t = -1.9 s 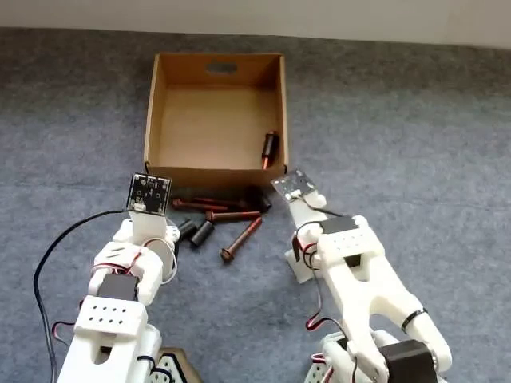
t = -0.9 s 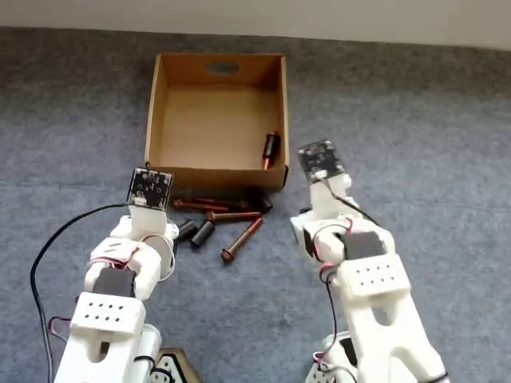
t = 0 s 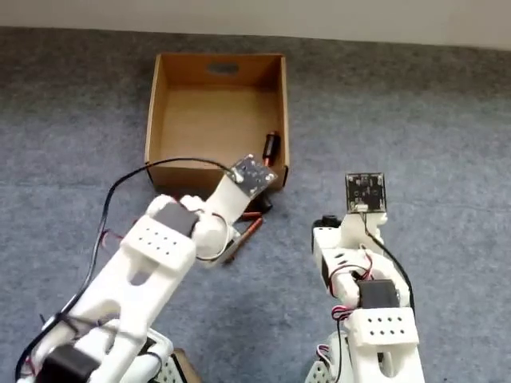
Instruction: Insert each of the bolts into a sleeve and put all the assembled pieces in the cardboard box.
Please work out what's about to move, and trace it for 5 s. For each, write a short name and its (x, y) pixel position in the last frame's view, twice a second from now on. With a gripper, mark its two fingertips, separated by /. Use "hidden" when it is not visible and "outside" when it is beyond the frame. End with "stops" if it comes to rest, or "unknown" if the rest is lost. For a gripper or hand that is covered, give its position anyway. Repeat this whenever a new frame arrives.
copper bolt: (241, 239) (241, 239) (241, 239) (234, 251) (227, 263) (214, 278) (214, 286) (214, 286) (214, 279) (216, 270) (210, 272)
left gripper: (211, 236)/(232, 251) (220, 242)/(238, 256) (224, 245)/(235, 255) (219, 252)/(226, 263) (213, 259)/(217, 271) (197, 267)/(203, 279) (193, 259)/(209, 271) (194, 275)/(210, 286) (196, 278)/(211, 284) (198, 271)/(213, 272) (195, 271)/(210, 270)

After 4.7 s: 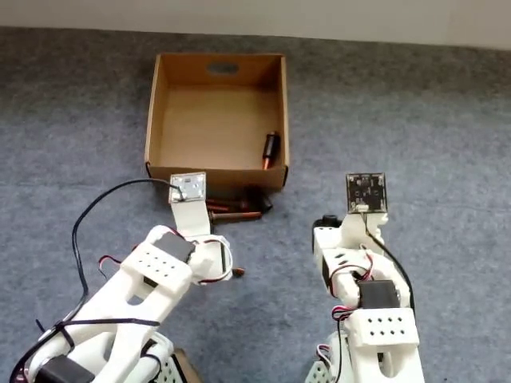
copper bolt: (216, 267) (205, 275) (195, 282) (196, 285) hidden hidden (214, 282) (217, 283) hidden (242, 123) (298, 113)
black sleeve: (330, 223) (330, 223) (330, 223) (330, 223) (330, 223) (330, 223) (329, 227) (329, 227) (325, 215) (311, 177) (313, 175)
left gripper: (199, 269)/(214, 268) (192, 272)/(208, 272) (186, 275)/(202, 275) (191, 274)/(206, 281) (205, 271)/(220, 282) (210, 270)/(225, 282) (221, 266)/(232, 276) (224, 266)/(233, 276) (226, 221)/(238, 228) (232, 120)/(254, 120) (291, 106)/(314, 109)
right gripper: (320, 224)/(339, 223) (320, 224)/(339, 223) (320, 224)/(339, 223) (320, 224)/(339, 223) (320, 224)/(339, 223) (320, 224)/(339, 223) (319, 227)/(339, 227) (319, 227)/(339, 227) (315, 211)/(335, 211) (301, 173)/(323, 172) (303, 171)/(325, 168)

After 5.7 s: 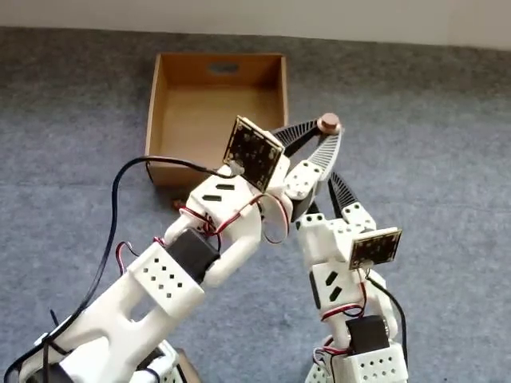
copper bolt: (325, 132) (319, 148) (311, 154) (305, 162) (305, 169) (306, 175) (300, 157) (258, 111) (241, 113) hidden hidden
black sleeve: hidden hidden (303, 176) (304, 177) (304, 180) (305, 182) (300, 162) (258, 113) (241, 111) hidden hidden
left gripper: (319, 125)/(339, 131) (314, 141)/(332, 147) (304, 147)/(323, 153) (269, 156)/(288, 161) (221, 164)/(240, 167) (173, 171)/(192, 174) (156, 230)/(170, 233) (153, 257)/(164, 260) stops
right gripper: (304, 172)/(327, 169) (302, 172)/(324, 170) (298, 173)/(320, 170) (294, 174)/(317, 171) (294, 177)/(317, 174) (294, 179)/(318, 176) (289, 159)/(313, 156) (248, 116)/(268, 112) (234, 118)/(251, 115) (240, 137)/(256, 135) (240, 144)/(258, 141)

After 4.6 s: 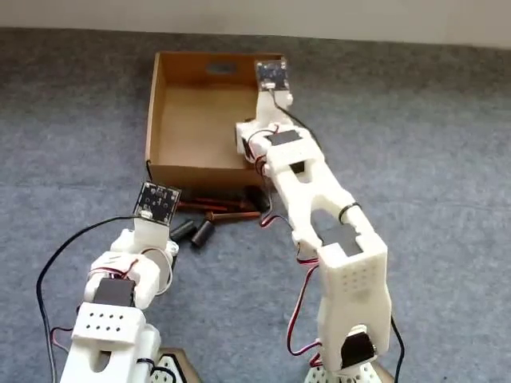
right gripper: (241, 141)/(257, 139) (240, 144)/(258, 141) (239, 147)/(259, 144) (271, 132)/(292, 129) (276, 149)/(298, 144) (264, 183)/(287, 176) (256, 198)/(278, 189) (251, 207)/(269, 198) (263, 214)/(278, 208) (289, 239)/(304, 233) (298, 247)/(314, 243)

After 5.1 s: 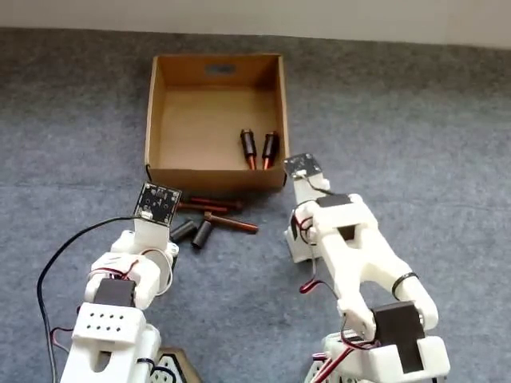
copper bolt: (231, 223) (231, 223) (231, 223) (231, 223) hidden (231, 223) (231, 223) (231, 223) (229, 224) (223, 226) (217, 239)
left gripper: (153, 260)/(164, 263) (153, 260)/(164, 263) (150, 240)/(162, 242) (190, 226)/(206, 229) (216, 223)/(234, 221) (220, 220)/(239, 216) (224, 219)/(240, 213) (224, 220)/(241, 214) (222, 221)/(239, 215) (217, 223)/(233, 216) (212, 228)/(229, 225)
right gripper: (298, 247)/(313, 243) (303, 235)/(319, 231) (301, 238)/(319, 236) (300, 241)/(319, 239) stops

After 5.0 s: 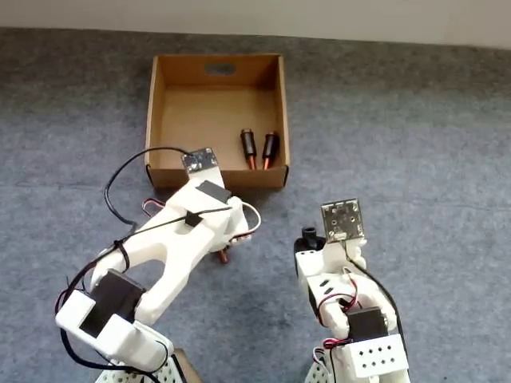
black sleeve: (309, 238) (313, 237) (313, 237) (313, 237) (313, 237) (306, 215) (301, 195) (302, 182) stops
copper bolt: (217, 239) (220, 253) (222, 253) (223, 253) (226, 252) (233, 196) (249, 150) (294, 143) (295, 134) (298, 134) (302, 134)
left gripper: (212, 228)/(229, 225) (218, 234)/(235, 240) (222, 233)/(238, 240) (226, 232)/(241, 240) (232, 235)/(242, 242) (231, 187)/(245, 193) (241, 147)/(259, 153) (285, 136)/(305, 144) (287, 129)/(307, 134) (290, 128)/(310, 133) (294, 128)/(315, 133)
right gripper: (299, 243)/(319, 242) (303, 242)/(323, 241) (303, 242)/(323, 241) (303, 242)/(323, 241) (303, 242)/(323, 241) (296, 217)/(316, 215) (290, 194)/(312, 191) (291, 180)/(313, 178) stops

